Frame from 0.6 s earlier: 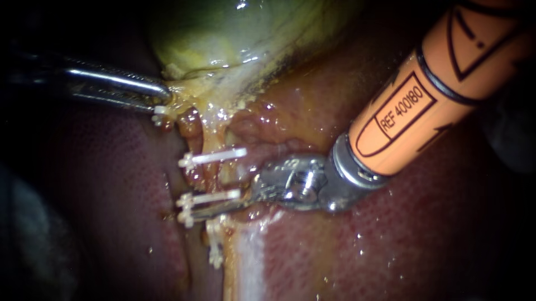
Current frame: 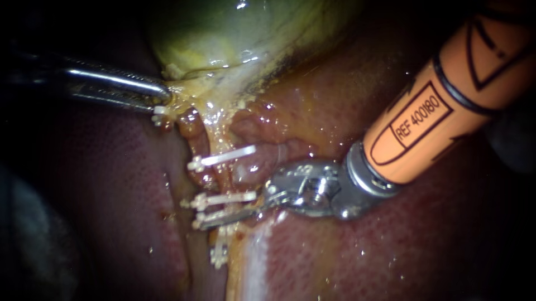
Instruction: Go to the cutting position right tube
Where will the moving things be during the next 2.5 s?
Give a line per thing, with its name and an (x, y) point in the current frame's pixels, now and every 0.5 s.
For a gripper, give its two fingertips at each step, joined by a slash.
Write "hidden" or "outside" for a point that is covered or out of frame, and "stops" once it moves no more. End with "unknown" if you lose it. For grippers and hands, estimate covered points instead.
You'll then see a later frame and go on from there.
pale tissue tube: (224, 176) (221, 176) (218, 177) (214, 178) (211, 177) (208, 176)
white surgical clip: (220, 158) (216, 159) (212, 161) (209, 162) (205, 162) (202, 162)
white surgical clip: (222, 200) (220, 205) (219, 209) (217, 214) (213, 212) (209, 209)
white surgical clip: (223, 216) (222, 217) (221, 219) (219, 220) (216, 220) (213, 220)
right gripper: (199, 223)/(201, 227) (196, 217)/(198, 220) (192, 212)/(194, 214) (188, 206)/(191, 208) (170, 207)/(173, 209) (152, 209)/(155, 211)

